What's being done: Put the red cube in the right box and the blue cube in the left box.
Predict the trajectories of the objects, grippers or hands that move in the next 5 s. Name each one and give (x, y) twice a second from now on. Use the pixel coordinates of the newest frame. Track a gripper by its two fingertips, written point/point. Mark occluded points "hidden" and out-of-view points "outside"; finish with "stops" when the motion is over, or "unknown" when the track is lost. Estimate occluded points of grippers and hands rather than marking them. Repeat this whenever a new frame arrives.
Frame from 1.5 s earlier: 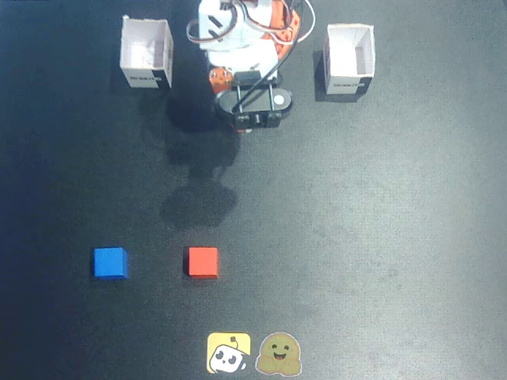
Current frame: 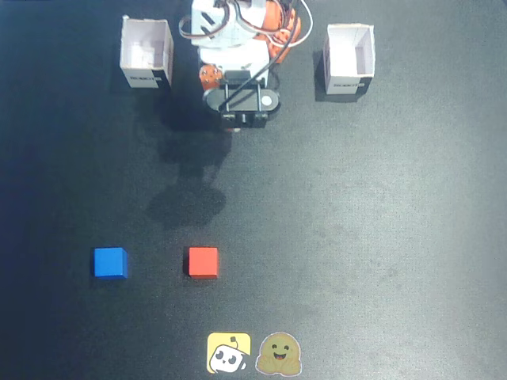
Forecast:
red cube: (203, 262) (203, 262) (203, 262) (203, 262) (203, 262) (203, 262) (203, 262) (203, 262) (202, 258) (201, 251) (200, 244)
gripper: (233, 129)/(233, 129) (231, 141)/(231, 141) (217, 184)/(217, 184) (211, 217)/(191, 217) (223, 239)/(198, 241) (222, 257)/(193, 260) (223, 263)/(185, 269) (224, 270)/(185, 276) (224, 274)/(194, 279) (222, 276)/(198, 280) (220, 258)/(197, 262)

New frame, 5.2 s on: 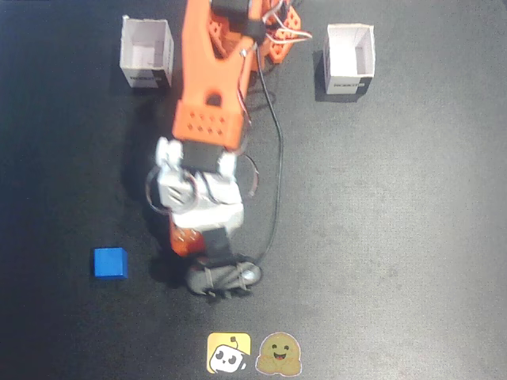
red cube: (200, 241) (163, 174) (133, 114) (131, 81) (128, 47) (133, 36) (141, 45) (144, 52) stops
gripper: (213, 246)/(189, 250) (168, 197)/(143, 195) (147, 133)/(123, 124) (133, 83)/(112, 68) (129, 57)/(114, 38) (135, 52)/(123, 32) (132, 51)/(117, 22) (125, 75)/(122, 72) (171, 128)/(170, 128) (216, 138)/(216, 138) (197, 166)/(197, 166)

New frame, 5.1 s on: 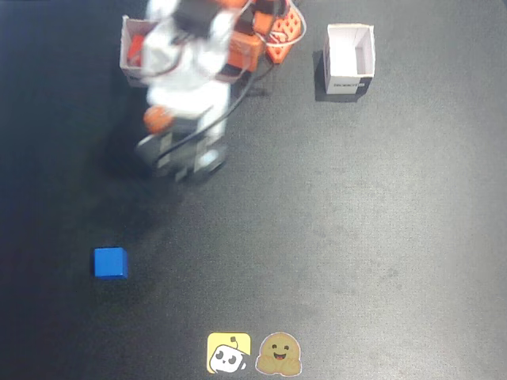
blue cube: (110, 263) (110, 263) (110, 263) (110, 263) (110, 263) (110, 263) (110, 263) (111, 263) (110, 249) (109, 225) (161, 201)
gripper: (182, 175)/(182, 175) (127, 211)/(126, 210) (107, 235)/(92, 231) (121, 256)/(93, 252) (121, 264)/(86, 261) (125, 273)/(88, 271) (131, 274)/(94, 272) (128, 279)/(103, 277) (127, 268)/(104, 267) (126, 235)/(103, 233) (151, 212)/(127, 208)

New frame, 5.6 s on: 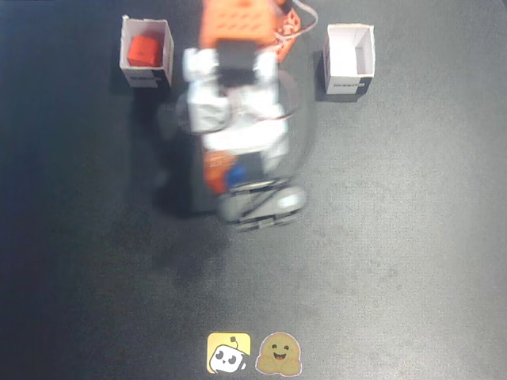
blue cube: (239, 172) (309, 140) (360, 106) (369, 74) (360, 49) (360, 48) (360, 47) (345, 57) (345, 57) hidden hidden
gripper: (257, 185)/(232, 188) (340, 144)/(319, 154) (373, 104)/(355, 118) (386, 64)/(371, 80) (372, 43)/(359, 60) (370, 42)/(357, 59) (375, 41)/(363, 59) (375, 40)/(364, 57) (373, 55)/(373, 55) (331, 110)/(331, 110) (259, 121)/(259, 121)

